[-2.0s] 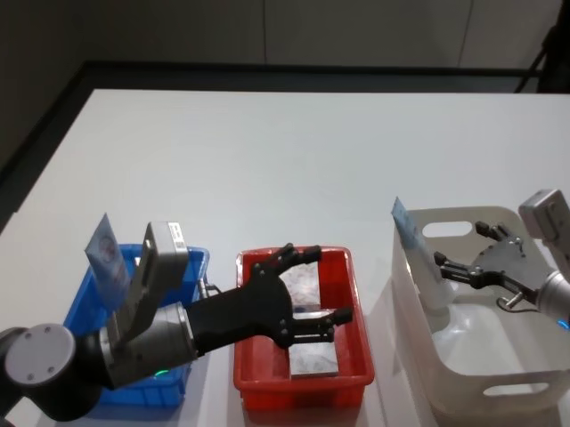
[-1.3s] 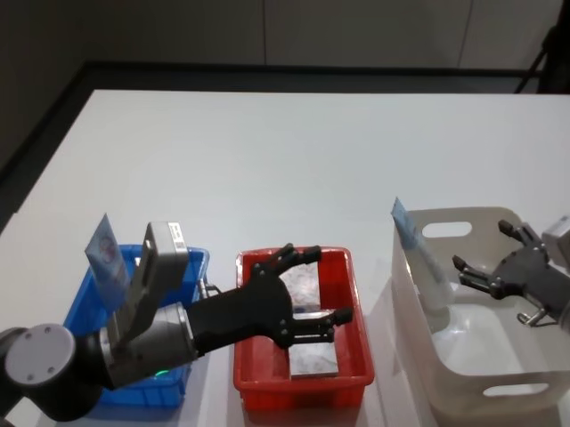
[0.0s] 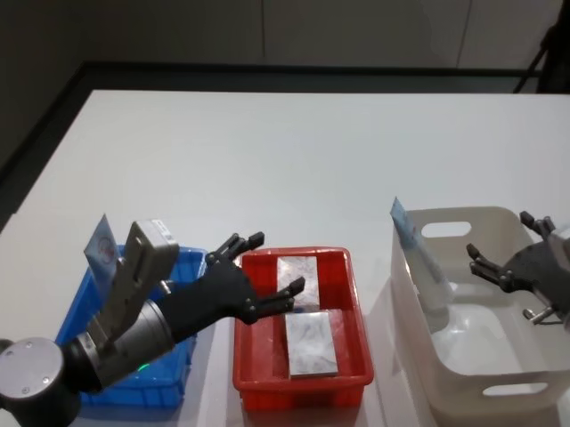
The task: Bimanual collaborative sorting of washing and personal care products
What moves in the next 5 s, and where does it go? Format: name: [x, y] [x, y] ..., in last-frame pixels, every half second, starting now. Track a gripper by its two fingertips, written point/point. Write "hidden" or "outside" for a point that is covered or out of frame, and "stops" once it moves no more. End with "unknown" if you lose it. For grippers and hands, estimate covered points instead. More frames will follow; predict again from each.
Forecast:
left gripper: [262, 237]/[303, 282] [217, 230]/[262, 269] [172, 225]/[222, 257] [135, 222]/[189, 250] [127, 222]/[183, 249] stops

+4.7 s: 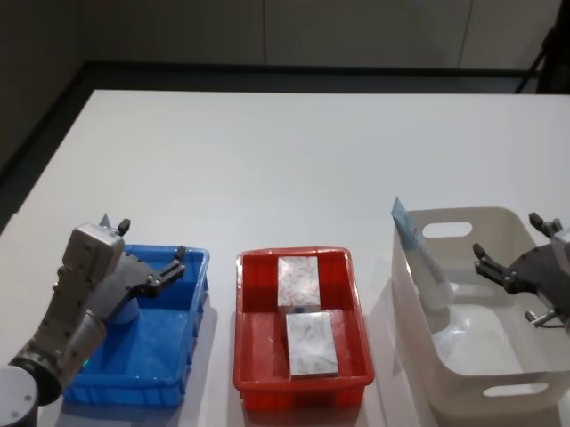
right gripper: [475, 246]/[532, 215] [475, 246]/[532, 215] [475, 246]/[532, 215] [475, 246]/[532, 215] [475, 246]/[532, 215] [466, 252]/[520, 220] [445, 256]/[496, 222] [426, 261]/[473, 225] [408, 266]/[453, 228] [392, 270]/[434, 231] [373, 271]/[414, 234]

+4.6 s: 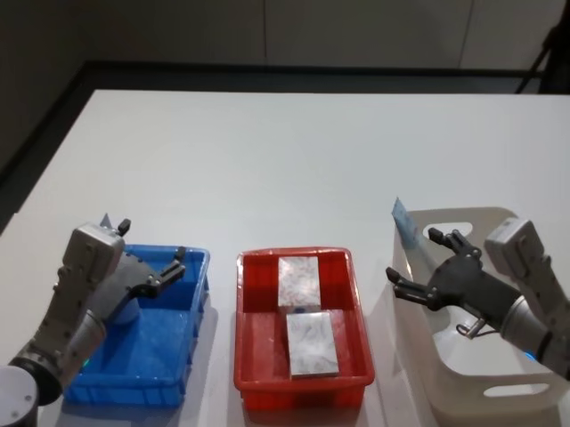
right gripper: [388, 270]/[430, 232] [369, 271]/[411, 234] [364, 270]/[408, 238] [347, 267]/[390, 235] [337, 268]/[380, 238] [326, 270]/[370, 242] [317, 270]/[363, 246] [315, 272]/[362, 251] [308, 276]/[354, 256] [297, 279]/[344, 261] [295, 282]/[342, 266]

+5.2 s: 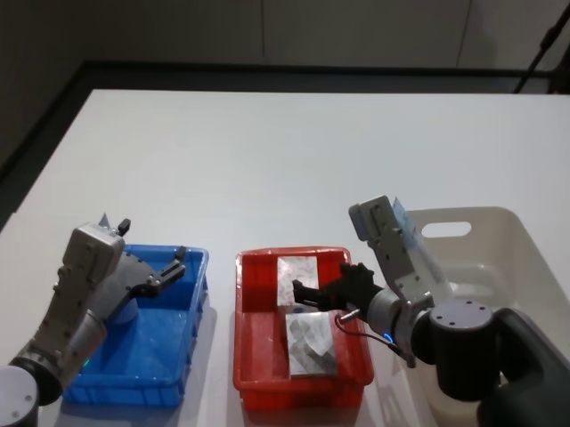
right gripper: [296, 284]/[343, 268] [290, 286]/[337, 271] [284, 287]/[331, 272] [281, 287]/[327, 272] [278, 289]/[325, 274] [274, 290]/[319, 275] [276, 288]/[321, 273] [277, 287]/[322, 272] [273, 287]/[318, 272] [271, 289]/[316, 274] [269, 290]/[314, 275]

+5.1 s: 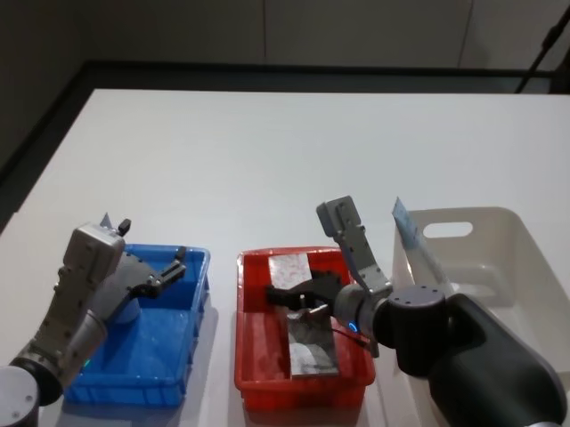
pink patterned soap box: [292, 282] [294, 281] [295, 280] [295, 280] [294, 277] [298, 266] [313, 252] [336, 237] [362, 224] [397, 227] [433, 230]
right gripper: [269, 290]/[313, 275] [270, 289]/[314, 273] [270, 290]/[316, 274] [272, 289]/[317, 274] [272, 287]/[316, 271] [277, 280]/[320, 262] [293, 268]/[335, 248] [316, 252]/[359, 231] [340, 238]/[385, 215] [374, 241]/[421, 220] [409, 243]/[458, 224]

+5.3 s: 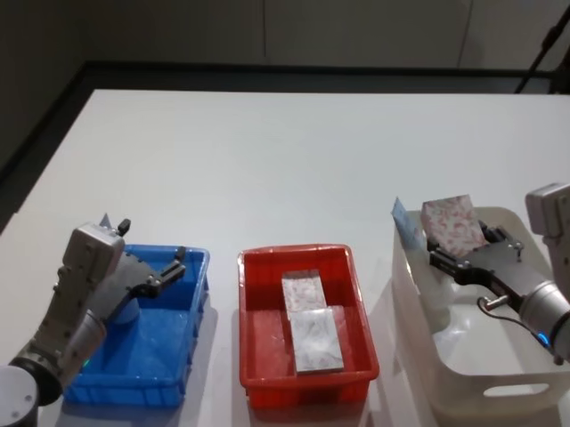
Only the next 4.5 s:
pink patterned soap box: [454, 232] [463, 248] [471, 263] [475, 268] [474, 269] [480, 295] [489, 329] stops
right gripper: [429, 245]/[480, 227] [437, 258]/[487, 242] [445, 271]/[495, 258] [449, 274]/[498, 263] [449, 274]/[499, 263] [447, 274]/[498, 262] [445, 275]/[499, 262] [444, 268]/[498, 254] [442, 254]/[497, 233] [446, 252]/[503, 228]

